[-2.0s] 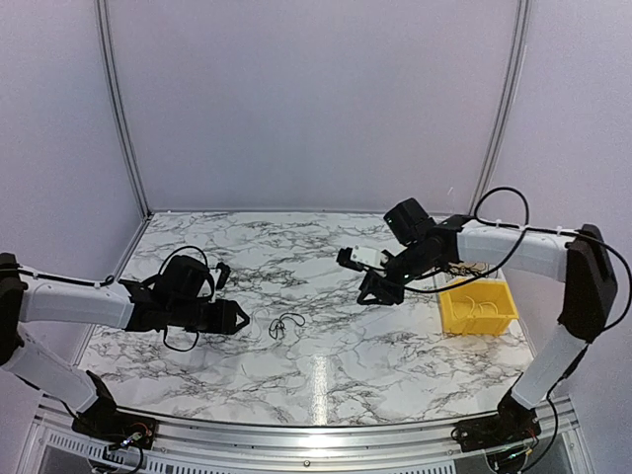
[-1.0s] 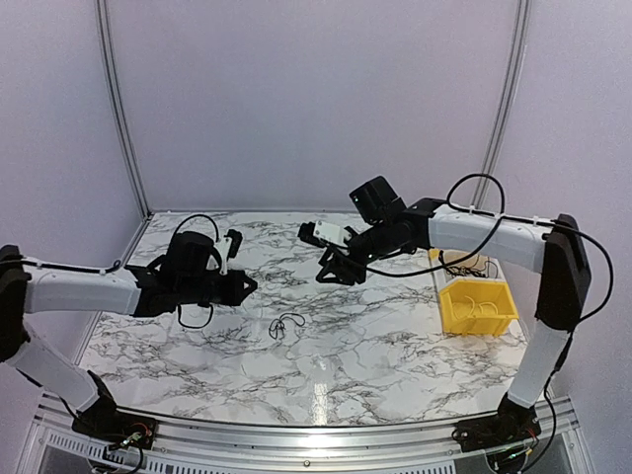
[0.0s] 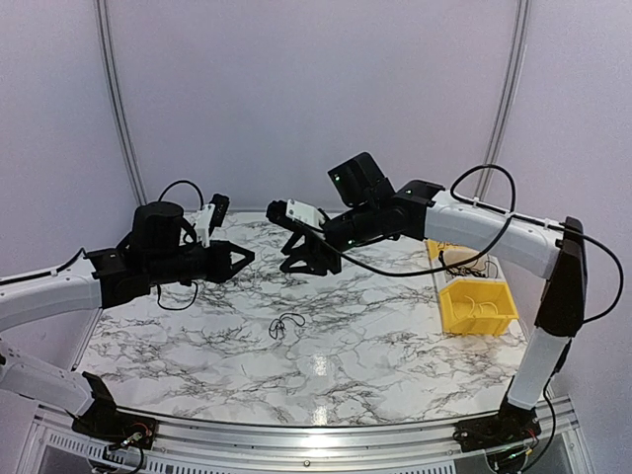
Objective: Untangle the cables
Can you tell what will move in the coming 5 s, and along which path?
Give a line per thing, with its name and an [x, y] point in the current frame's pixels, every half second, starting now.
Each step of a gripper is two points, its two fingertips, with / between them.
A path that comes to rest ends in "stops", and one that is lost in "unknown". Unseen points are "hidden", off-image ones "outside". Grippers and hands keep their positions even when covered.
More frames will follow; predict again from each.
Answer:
thin white cable: [251, 276] [261, 276] [272, 265] [283, 246] [293, 235] [296, 249] [310, 214] [353, 181] [442, 176] [478, 212] [502, 254]
robot's left gripper: [253, 257]/[253, 257] [252, 253]/[258, 254] [259, 279]/[266, 279] [240, 271]/[257, 270] [251, 240]/[271, 239] [279, 252]/[297, 253] [280, 273]/[296, 273] [241, 282]/[258, 280] [236, 270]/[253, 267] stops
robot's right gripper: [282, 269]/[284, 253] [280, 262]/[280, 262] [289, 221]/[289, 221] [321, 190]/[322, 190] [315, 211]/[315, 211] [301, 224]/[301, 224] [304, 195]/[304, 195] [394, 102]/[394, 102] [439, 122]/[439, 122] [482, 137]/[482, 137] [509, 187]/[509, 187]

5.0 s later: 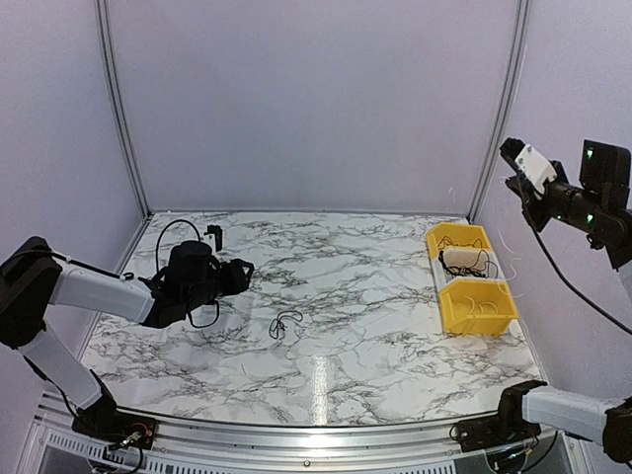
thin white cable: [508, 249] [473, 291] [471, 299] [469, 306] stops
thin black cable: [283, 323] [283, 323] [283, 323] [283, 323] [283, 323] [283, 323] [283, 323] [283, 323] [283, 323] [287, 315] [295, 292]
robot's left gripper: [234, 270]/[252, 267] [234, 272]/[252, 269] [232, 277]/[250, 274] [230, 283]/[247, 280] [230, 287]/[247, 283] [230, 290]/[247, 287] [231, 291]/[248, 288] [252, 308]/[268, 308] [269, 322]/[276, 322] [277, 306]/[277, 306] [288, 265]/[288, 265]
robot's right gripper: [508, 181]/[508, 181] [504, 228]/[504, 228] [483, 294]/[483, 293] [493, 293]/[493, 293] [496, 315]/[496, 315] [502, 302]/[502, 302] [498, 301]/[504, 288] [457, 292]/[461, 279] [394, 307]/[395, 295] [368, 277]/[371, 265] [327, 257]/[330, 246]

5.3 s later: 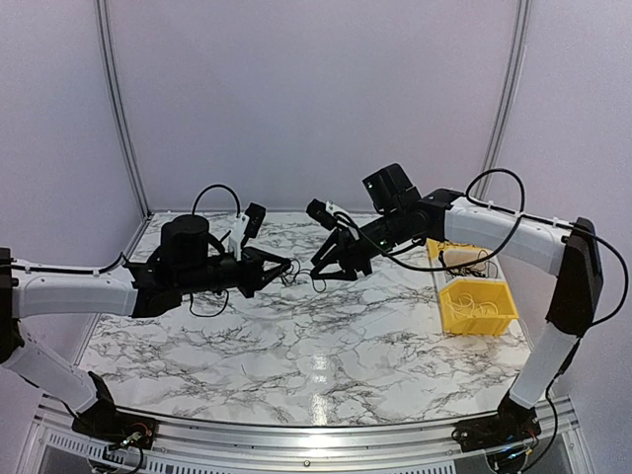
thin black cable: [300, 276] [300, 277] [301, 286] [314, 282] [314, 283] [315, 275] [328, 258] [368, 221] [425, 196] [450, 215] [457, 224]
robot's left gripper: [290, 264]/[290, 264] [290, 264]/[290, 264] [278, 259]/[289, 267] [279, 259]/[299, 271] [302, 273]/[314, 278] [311, 280]/[316, 282] [301, 286]/[305, 287] [292, 296]/[294, 296] stops
robot's right gripper: [313, 275]/[315, 262] [313, 284]/[315, 275] [315, 285]/[315, 285] [323, 269]/[324, 269] [321, 272]/[321, 271] [322, 264]/[322, 263] [336, 235]/[336, 234] [387, 169]/[387, 169] [447, 170]/[447, 170] [474, 195]/[474, 195] [477, 217]/[477, 217]

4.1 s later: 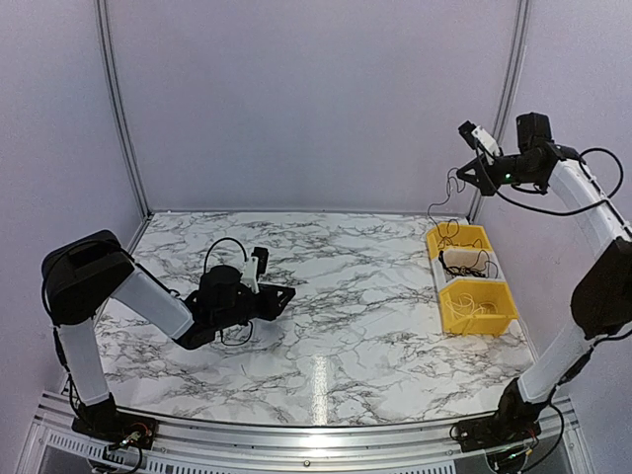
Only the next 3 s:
thin black cable: [445, 207] [452, 217] [458, 227] [460, 234] [458, 239] stops
robot's left gripper: [288, 291]/[293, 291] [288, 292]/[294, 292] [288, 294]/[294, 294] [288, 294]/[294, 294] [288, 294]/[294, 294] [285, 291]/[295, 292] [240, 233]/[268, 231]
robot's right gripper: [458, 175]/[458, 175] [473, 202]/[473, 202] [482, 218]/[482, 218] [487, 216]/[488, 216] [475, 233]/[482, 229] [479, 213]/[490, 208] [452, 217]/[477, 204]

